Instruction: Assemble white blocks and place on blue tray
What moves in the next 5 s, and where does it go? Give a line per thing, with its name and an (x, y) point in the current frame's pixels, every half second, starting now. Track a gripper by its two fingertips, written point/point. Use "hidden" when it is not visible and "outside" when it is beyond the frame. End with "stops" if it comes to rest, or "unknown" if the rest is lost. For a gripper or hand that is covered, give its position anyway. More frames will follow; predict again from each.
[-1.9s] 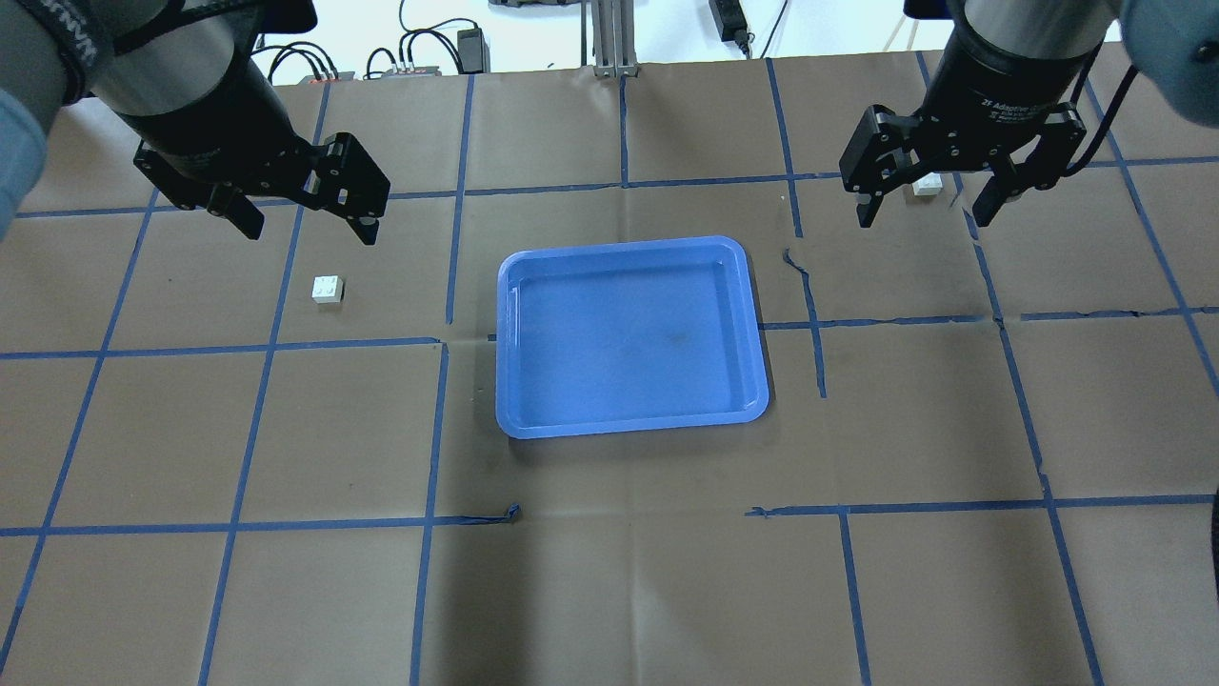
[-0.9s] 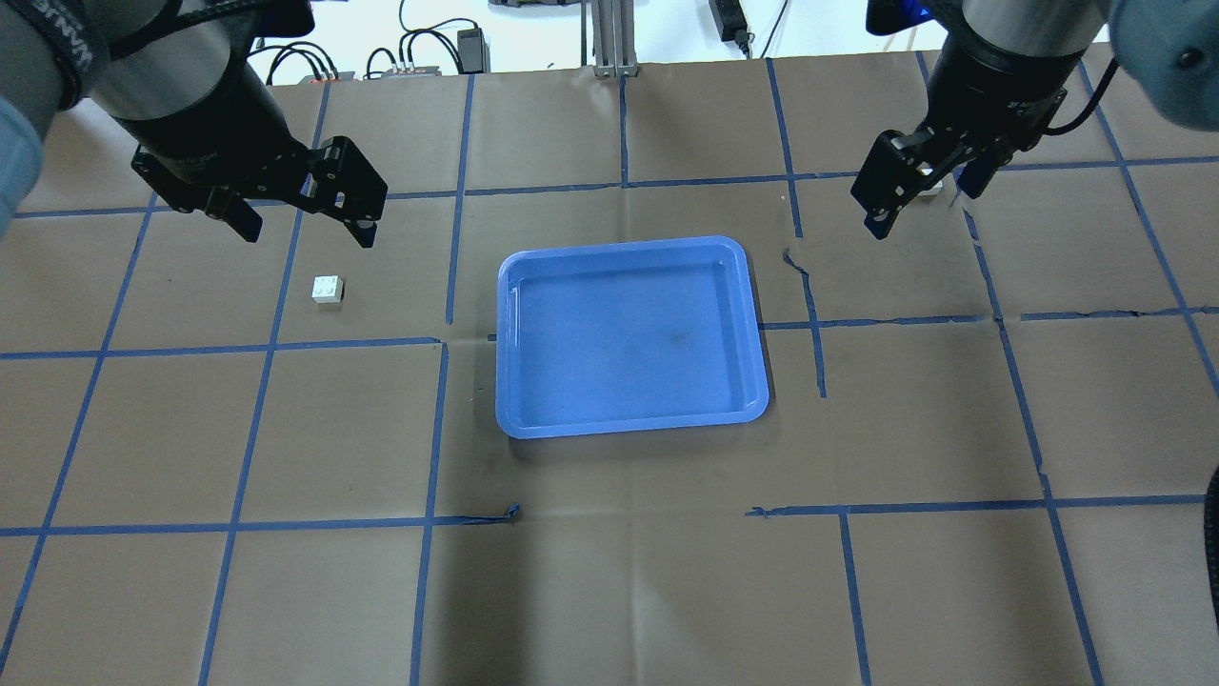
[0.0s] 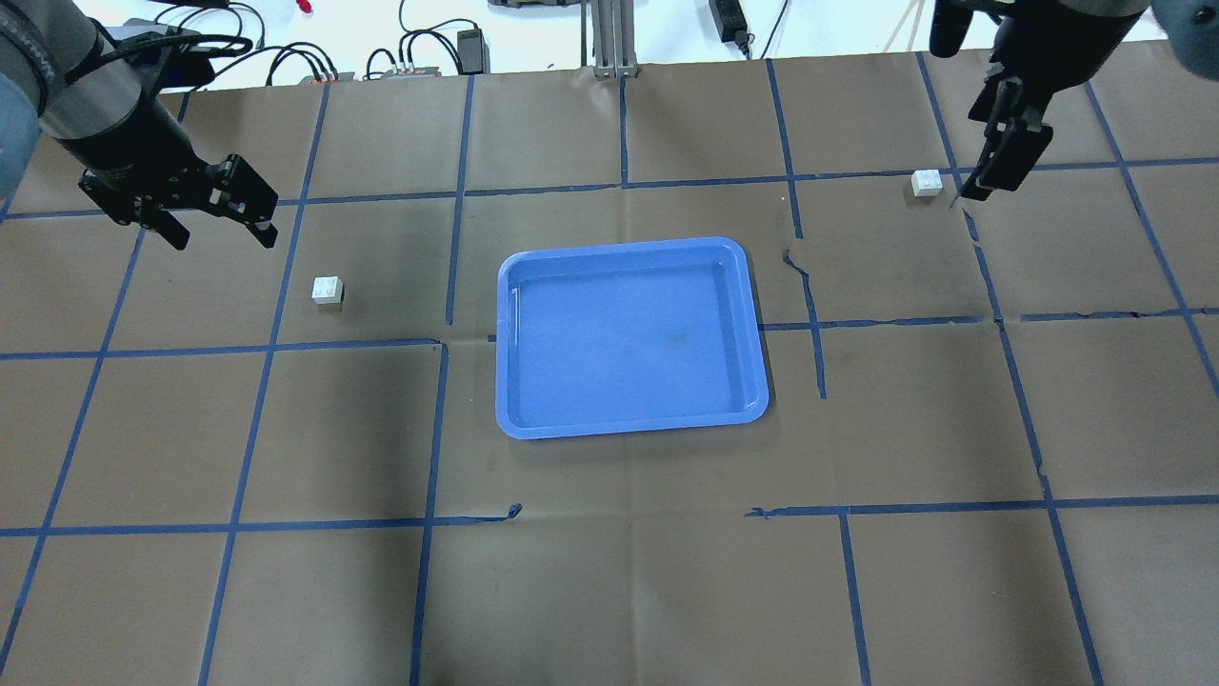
small white block: (328, 290) (328, 290) (328, 290) (328, 290) (328, 290) (326, 287) (373, 282) (468, 278) (518, 276) hidden hidden
small white block: (926, 183) (926, 183) (926, 183) (926, 183) (926, 183) (926, 183) (926, 183) (926, 183) (927, 180) (929, 175) (939, 150)
robot's left gripper: (191, 241)/(272, 239) (231, 245)/(295, 249) (266, 260)/(324, 266) (287, 280)/(343, 284) (303, 281)/(354, 284) (314, 281)/(347, 283) (332, 266)/(353, 268) (449, 251)/(468, 262) (567, 276)/(576, 297) (618, 312)/(621, 335) (626, 330)/(629, 352)
robot's right gripper: (969, 191)/(977, 120) (1019, 103)/(1009, 38) (1011, 86)/(990, 29) (999, 130)/(972, 77) (973, 159)/(956, 107) (951, 181)/(938, 130) (941, 201)/(927, 151) (939, 202)/(926, 155) (932, 194)/(924, 165) (931, 185)/(926, 166) (945, 157)/(940, 137)

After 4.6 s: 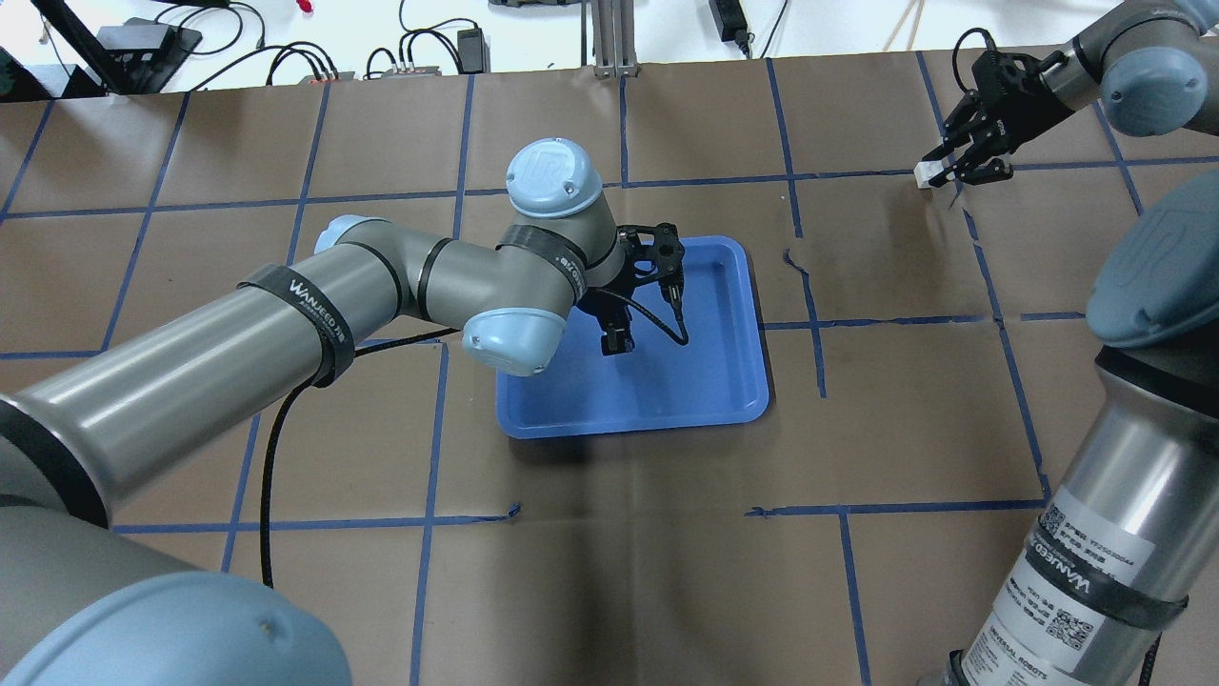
small white block: (929, 173) (942, 142) (914, 175) (867, 233) (770, 259) (680, 281) (643, 301) (646, 301) (647, 313) (648, 326) (649, 338)
robot's left gripper: (622, 319)/(625, 342) (626, 332)/(628, 355) (624, 319)/(628, 365) (598, 284)/(604, 348) (440, 258)/(463, 329) (334, 237)/(411, 281) (307, 176)/(403, 194) (287, 195)/(388, 203) (268, 201)/(374, 199) stops
robot's right gripper: (934, 181)/(928, 161) (946, 153)/(941, 132) (918, 184)/(911, 162) (869, 248)/(862, 224) (784, 284)/(781, 260) (667, 296)/(669, 272) (639, 314)/(640, 290) (645, 314)/(646, 290) (650, 331)/(650, 307) (647, 338)/(648, 314) (648, 350)/(648, 326)

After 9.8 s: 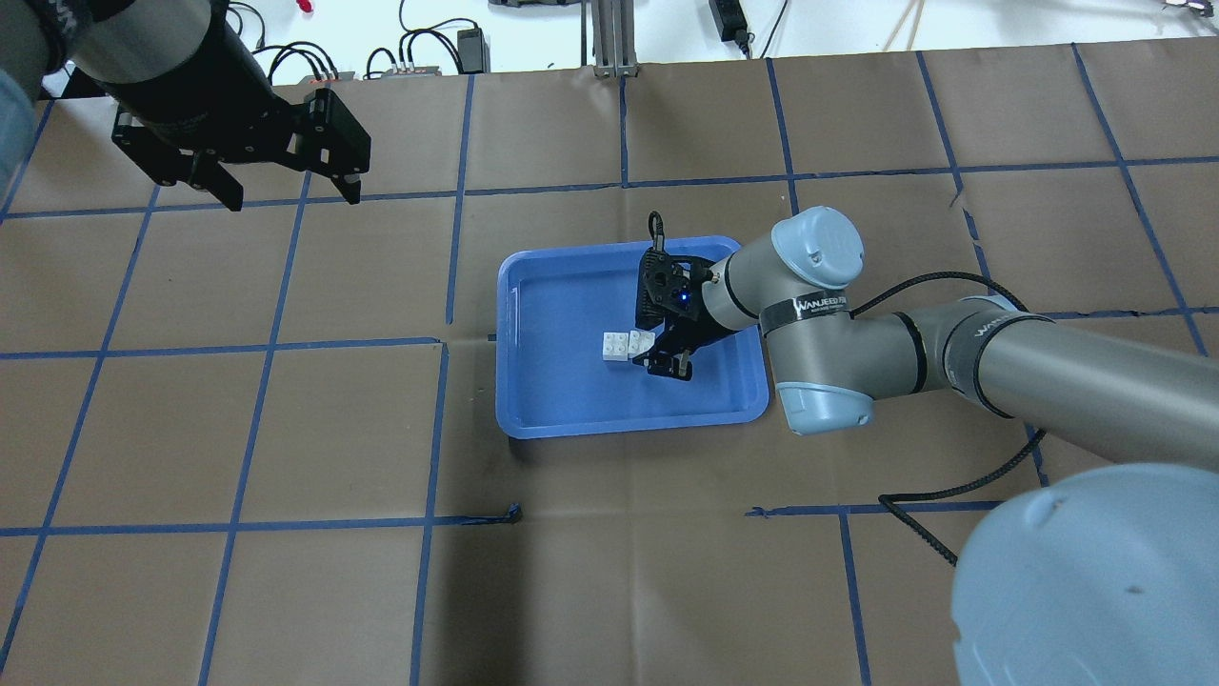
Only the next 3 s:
robot's right gripper: (639, 361)/(642, 328) (639, 361)/(644, 320) (652, 346)/(662, 284) (691, 312)/(723, 256) (755, 258)/(823, 225) (822, 230)/(913, 222) (850, 229)/(951, 226)

